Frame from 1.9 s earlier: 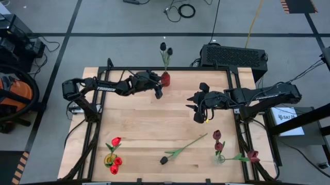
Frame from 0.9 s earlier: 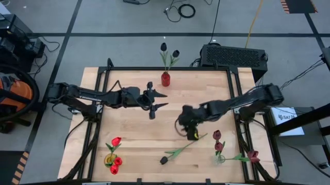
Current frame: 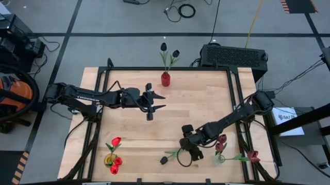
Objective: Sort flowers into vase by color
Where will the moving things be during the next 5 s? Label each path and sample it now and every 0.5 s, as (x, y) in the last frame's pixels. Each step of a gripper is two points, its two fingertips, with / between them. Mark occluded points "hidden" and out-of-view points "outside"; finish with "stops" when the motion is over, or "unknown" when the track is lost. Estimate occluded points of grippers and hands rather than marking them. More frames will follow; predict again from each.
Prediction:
black tulip: (180, 151) (180, 151) (176, 147) (170, 143) (165, 116) (162, 101) (162, 99) stops
robot's left gripper: (165, 98)/(166, 105) (165, 98)/(166, 105) (165, 98)/(166, 105) (165, 97)/(165, 104) (149, 93)/(150, 101) (148, 96)/(149, 104) (162, 102)/(162, 110) (167, 98)/(168, 106) (167, 97)/(168, 105) (169, 98)/(170, 105) (170, 102)/(171, 104)
robot's right gripper: (187, 150)/(184, 142) (187, 151)/(185, 143) (186, 149)/(186, 146) (183, 144)/(183, 144) (175, 117)/(175, 117) (171, 103)/(171, 103) stops

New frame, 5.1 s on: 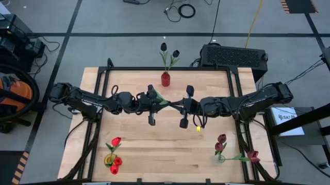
black tulip: (161, 99) (160, 87) (159, 75) (157, 67) (156, 63) (160, 65) (161, 68) stops
robot's left gripper: (171, 103)/(171, 103) (171, 95)/(171, 96) (167, 78)/(167, 78) (161, 65)/(161, 66) (159, 63)/(159, 63) (162, 66)/(163, 67) (162, 69)/(164, 70) (159, 74)/(163, 79) (156, 89)/(157, 96) (146, 104)/(146, 105) (145, 110)/(145, 110)
robot's right gripper: (169, 104)/(169, 104) (169, 104)/(171, 99) (175, 100)/(178, 93) (176, 100)/(179, 93) (176, 100)/(179, 94) (176, 100)/(179, 94) (176, 100)/(179, 94) (176, 100)/(179, 94) (174, 105)/(175, 101) (171, 110)/(171, 109) (175, 111)/(175, 111)

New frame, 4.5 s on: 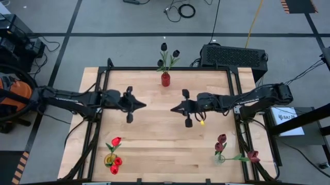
robot's left gripper: (146, 104)/(146, 105) (145, 110)/(145, 110) (141, 110)/(141, 110) (140, 109)/(140, 110) (140, 108)/(140, 109) (139, 108)/(139, 108) (138, 107)/(138, 107) (134, 105)/(134, 105) (131, 104)/(131, 104) (131, 103)/(131, 104) (129, 100)/(129, 100)
robot's right gripper: (171, 110)/(171, 109) (175, 111)/(175, 111) (175, 114)/(175, 114) (178, 114)/(178, 114) (186, 114)/(186, 114) (191, 115)/(191, 115) (194, 116)/(194, 116) (198, 115)/(198, 115) (203, 118)/(203, 118) (206, 109)/(206, 109) (207, 109)/(207, 109)

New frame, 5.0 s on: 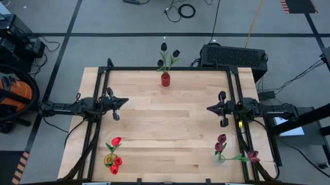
robot's left gripper: (129, 100)/(129, 100) (129, 101)/(129, 102) (130, 102)/(130, 102) (130, 104)/(130, 104) (130, 104)/(130, 104) (130, 105)/(130, 105) (130, 106)/(130, 107) stops

